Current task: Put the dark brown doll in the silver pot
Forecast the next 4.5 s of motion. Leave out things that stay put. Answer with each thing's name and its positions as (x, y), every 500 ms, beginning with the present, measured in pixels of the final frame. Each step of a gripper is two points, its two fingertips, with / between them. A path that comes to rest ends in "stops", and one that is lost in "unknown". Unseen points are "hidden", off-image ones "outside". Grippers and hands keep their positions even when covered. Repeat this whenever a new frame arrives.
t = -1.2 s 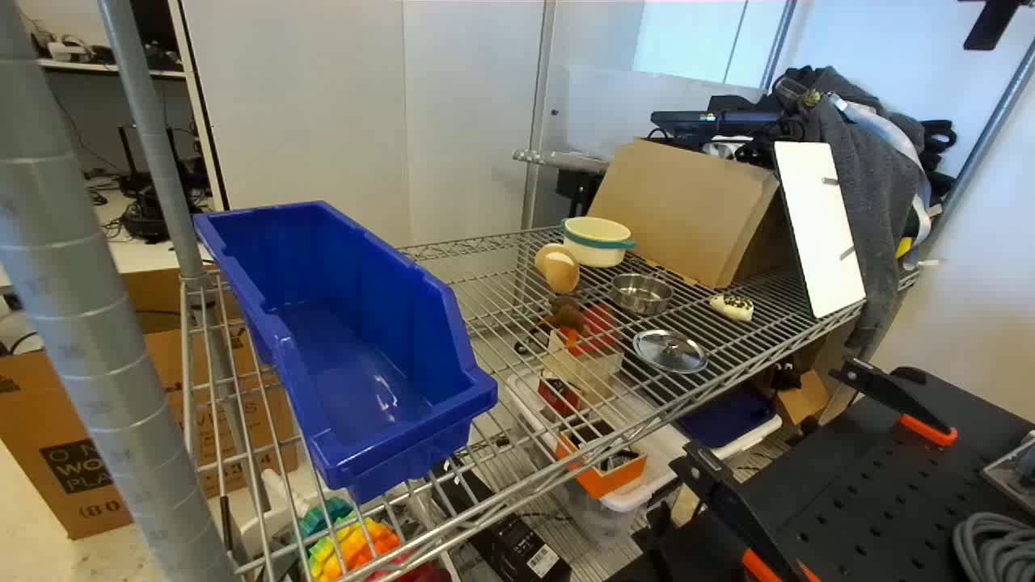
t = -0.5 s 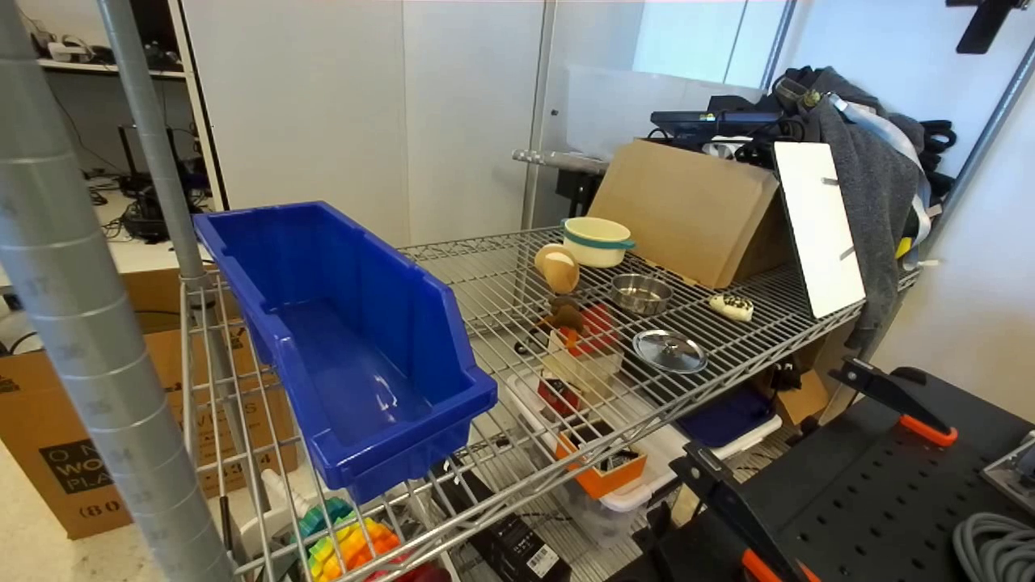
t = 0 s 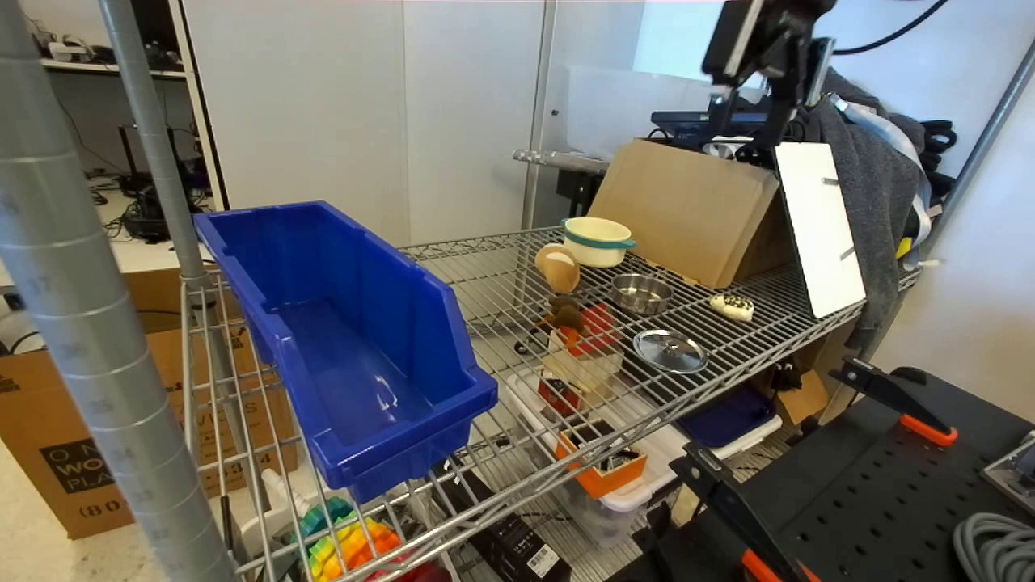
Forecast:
dark brown doll: (564, 314) (564, 314) (564, 314) (564, 314) (564, 314) (564, 312) (591, 296) (624, 276) (643, 272) (640, 293)
gripper: (768, 146)/(719, 135) (664, 220)/(611, 218) (632, 263)/(581, 265) (610, 291)/(557, 296) (585, 318)/(559, 322) (573, 318)/(567, 319) (606, 283)/(602, 284) (647, 257)/(642, 257) (648, 280)/(644, 280) (661, 289)/(632, 294)

